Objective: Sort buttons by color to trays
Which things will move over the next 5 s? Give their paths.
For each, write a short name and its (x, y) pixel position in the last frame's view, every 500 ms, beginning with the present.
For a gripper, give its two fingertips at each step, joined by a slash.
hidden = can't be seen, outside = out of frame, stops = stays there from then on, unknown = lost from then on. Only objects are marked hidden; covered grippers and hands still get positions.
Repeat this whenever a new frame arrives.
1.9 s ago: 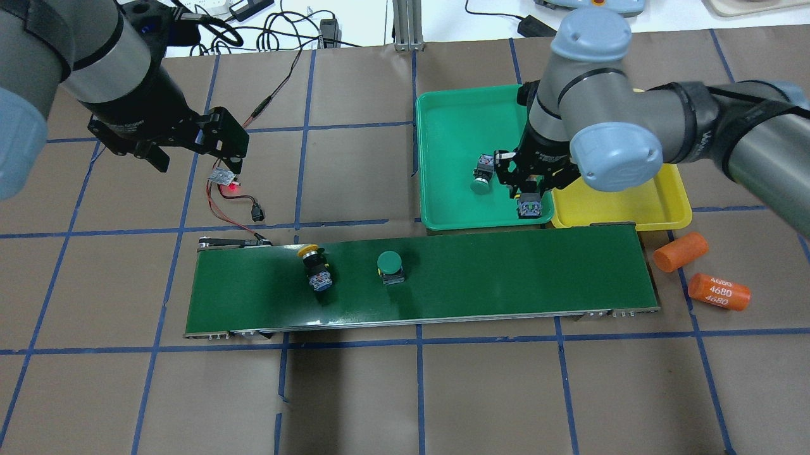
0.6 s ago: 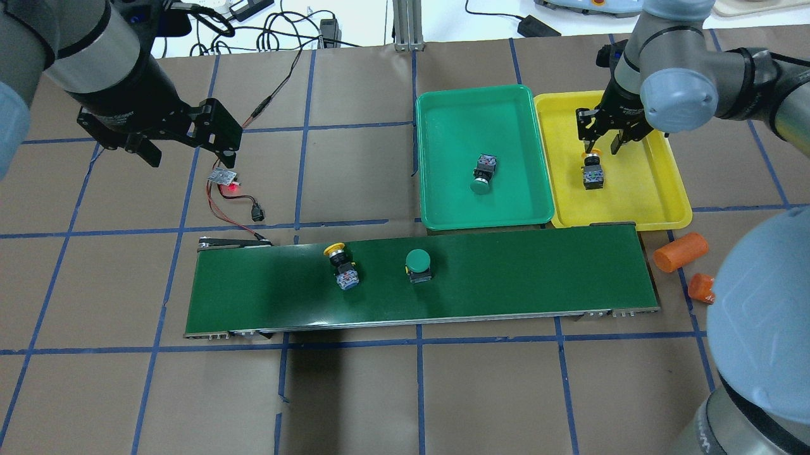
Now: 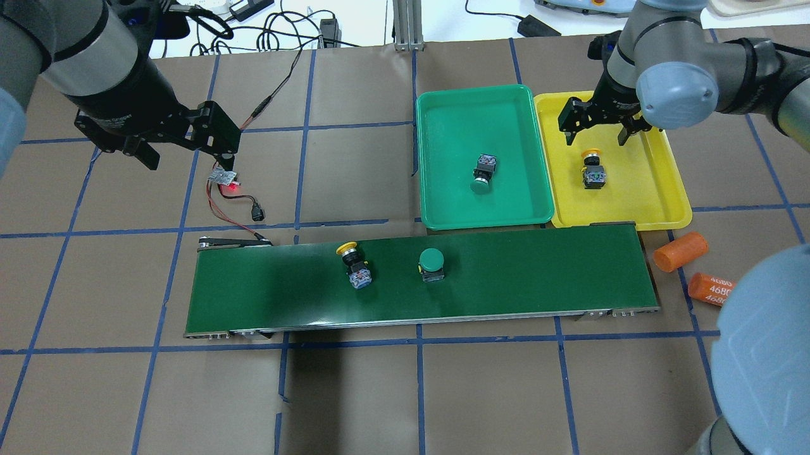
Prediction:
green push button: (432, 264) (443, 263) (453, 263) (464, 262) (475, 261) (485, 259) (494, 231) (503, 178) (503, 144) (509, 154) (518, 173)
yellow push button: (356, 265) (366, 264) (375, 264) (385, 263) (395, 263) (407, 262) (417, 261) (429, 260) (440, 260) (451, 259) (462, 259)
robot's right gripper: (570, 141)/(618, 142) (534, 171)/(587, 170) (497, 216)/(551, 218) (461, 230)/(515, 232) (460, 248)/(511, 250) (474, 262)/(500, 263) (482, 248)/(502, 249) (496, 176)/(516, 177) (492, 144)/(510, 146) (499, 141)/(516, 144) (497, 145)/(536, 152)

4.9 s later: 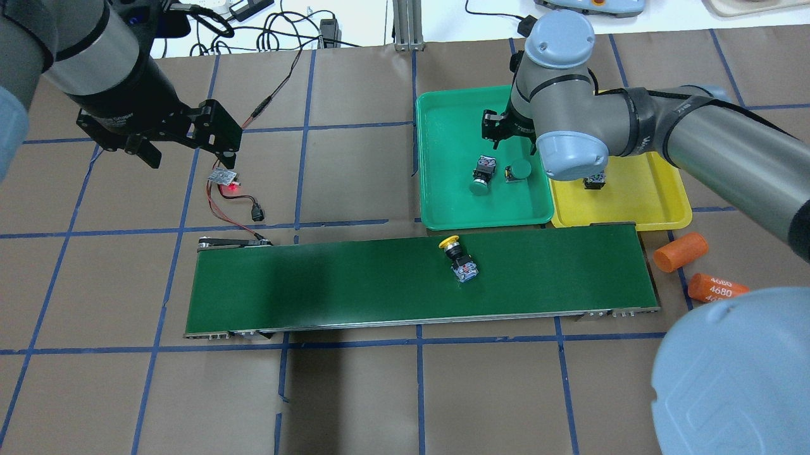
green push button: (518, 171) (518, 179) (519, 188) (519, 196) stops
yellow push button: (459, 259) (470, 258) (481, 257) (491, 257) (503, 257) (515, 255) (525, 255) (527, 250) (548, 183) (571, 138) (593, 135)
robot's right gripper: (499, 144)/(532, 149) (496, 148)/(541, 156) (506, 165)/(557, 172) (511, 207)/(565, 212) (503, 250)/(555, 251) (498, 260)/(549, 259) (498, 269)/(547, 268) (517, 270)/(539, 269) (531, 211)/(554, 211) (569, 140)/(592, 140) (587, 148)/(607, 149)

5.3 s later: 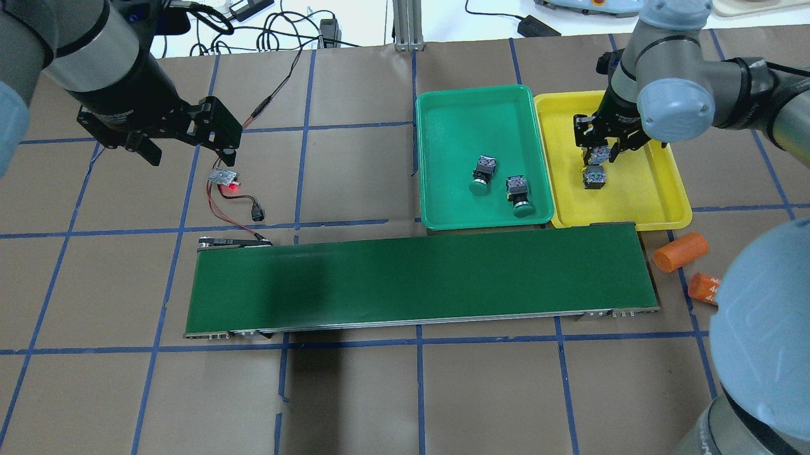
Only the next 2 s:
yellow push button: (596, 145) (567, 163) stops
robot's right gripper: (586, 155)/(613, 157) (577, 153)/(623, 158) (581, 144)/(633, 148) (577, 166)/(643, 167) (597, 199)/(673, 199)

